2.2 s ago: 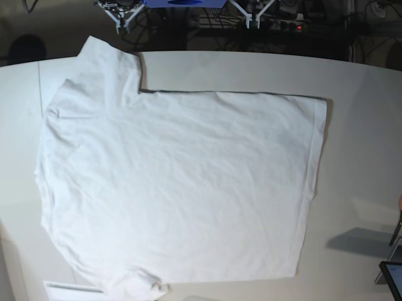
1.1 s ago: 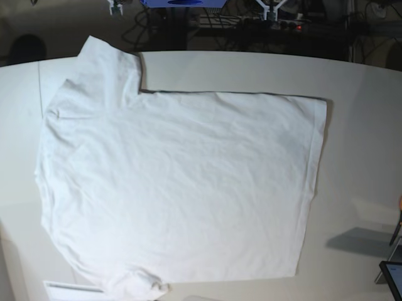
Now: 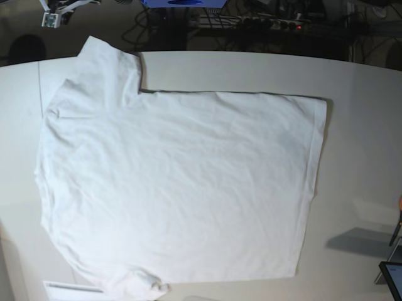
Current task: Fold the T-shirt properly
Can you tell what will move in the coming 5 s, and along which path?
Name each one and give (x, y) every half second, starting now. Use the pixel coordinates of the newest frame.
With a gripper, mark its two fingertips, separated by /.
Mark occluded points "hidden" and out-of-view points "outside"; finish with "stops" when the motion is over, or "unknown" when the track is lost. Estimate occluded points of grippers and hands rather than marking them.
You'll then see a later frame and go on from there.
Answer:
robot's left gripper: (289, 17)/(289, 17) (322, 43)/(322, 43) (340, 72)/(337, 72) (349, 73)/(334, 72) (350, 70)/(336, 70) (350, 70)/(336, 70) (356, 73)/(338, 77) (327, 80)/(309, 84) (333, 90)/(318, 98) (321, 90)/(305, 96) (322, 97)/(306, 104)
robot's right gripper: (69, 22)/(69, 22) (61, 52)/(60, 52) (77, 72)/(67, 68) (80, 76)/(68, 68) (73, 79)/(62, 70) (95, 75)/(83, 67) (94, 68)/(93, 68) (97, 69)/(96, 69) (100, 69)/(99, 68) stops

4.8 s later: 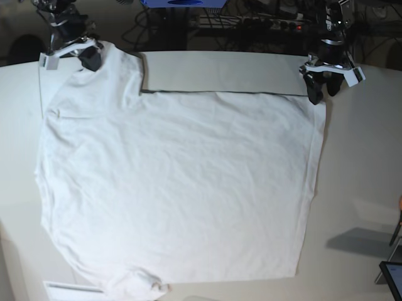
white T-shirt: (172, 180) (172, 180) (172, 180) (182, 176) (190, 172) (192, 177) (192, 188) (191, 193) (191, 196) (191, 198) (190, 200)
robot's left gripper: (324, 93)/(308, 100) (322, 106)/(307, 113) (307, 109)/(303, 111) (327, 96)/(325, 97) (327, 96)/(325, 96) (331, 101)/(329, 102) (341, 113)/(340, 114) (339, 126)/(338, 127) (338, 145)/(337, 146) (333, 152)/(332, 153) (329, 159)/(328, 161)
robot's right gripper: (101, 68)/(100, 67) (101, 69)/(100, 69) (101, 69)/(100, 69) (100, 71)/(99, 71) (111, 85)/(110, 85) (113, 116)/(112, 116) (88, 140)/(88, 140) (89, 148)/(89, 148) (89, 152)/(89, 152) (87, 158)/(86, 158) (88, 163)/(87, 163)

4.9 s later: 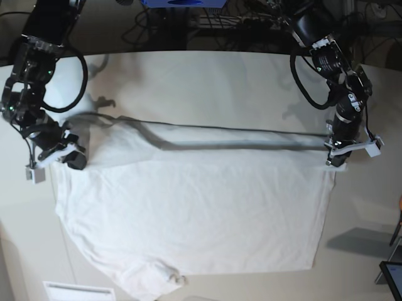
robot's right gripper: (86, 166)/(86, 165) (87, 169)/(87, 169) (96, 178)/(88, 175) (107, 156)/(100, 151) (124, 134)/(118, 127) (126, 142)/(120, 135) (130, 145)/(124, 138) (144, 147)/(144, 147) (151, 166)/(151, 166) (147, 183)/(146, 183) (163, 193)/(162, 193)

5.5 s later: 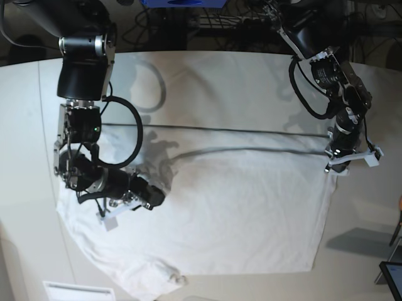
robot's left gripper: (332, 169)/(331, 170) (324, 177)/(323, 178) (337, 163)/(332, 178) (349, 166)/(341, 179) (358, 116)/(346, 126) (360, 117)/(348, 127) (321, 141)/(321, 141) (325, 145)/(325, 145) (336, 137)/(332, 138) (346, 157)/(326, 161) (335, 155)/(317, 160)
robot's right gripper: (164, 199)/(164, 198) (166, 197)/(165, 197) (163, 198)/(162, 197) (167, 202)/(167, 202) (159, 209)/(156, 208) (142, 205)/(130, 201) (190, 142)/(189, 142) (148, 155)/(148, 155) (113, 145)/(101, 147) (112, 155)/(91, 157) (108, 156)/(89, 158)

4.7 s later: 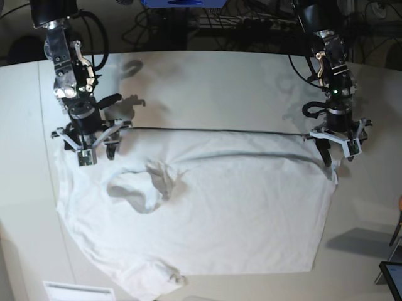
white T-shirt: (191, 203) (191, 197) (191, 192) (190, 187) (189, 186) (188, 185) (185, 174) (182, 162) (179, 154) (174, 149) (168, 143)
robot's left gripper: (343, 157)/(324, 161) (329, 162)/(310, 164) (341, 128)/(321, 130) (342, 106)/(321, 106) (346, 141)/(325, 144) (331, 143)/(311, 145) (332, 114)/(312, 114) (333, 100)/(311, 99) (334, 103)/(313, 102) (329, 94)/(308, 93) (337, 100)/(314, 99)
robot's right gripper: (114, 155)/(95, 157) (107, 155)/(89, 156) (111, 132)/(92, 134) (110, 118)/(91, 120) (107, 119)/(88, 121) (100, 118)/(81, 119) (86, 109)/(67, 109) (81, 96)/(63, 96) (79, 84)/(60, 83) (71, 82)/(53, 80) (66, 81)/(48, 79)

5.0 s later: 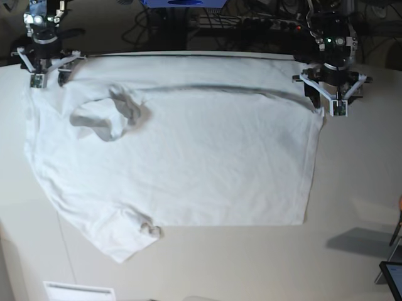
robot's left gripper: (337, 100)/(314, 99) (351, 113)/(329, 115) (361, 168)/(340, 172) (340, 206)/(319, 205) (337, 200)/(317, 199) (337, 195)/(317, 193) (337, 196)/(317, 194) (324, 210)/(299, 212) (311, 213)/(287, 219) (302, 212)/(281, 216) (291, 213)/(289, 213)
robot's right gripper: (66, 81)/(48, 79) (69, 121)/(49, 120) (69, 211)/(50, 209) (44, 219)/(30, 212) (59, 212)/(39, 206) (70, 205)/(50, 201) (68, 204)/(66, 203) (68, 202)/(66, 202) stops

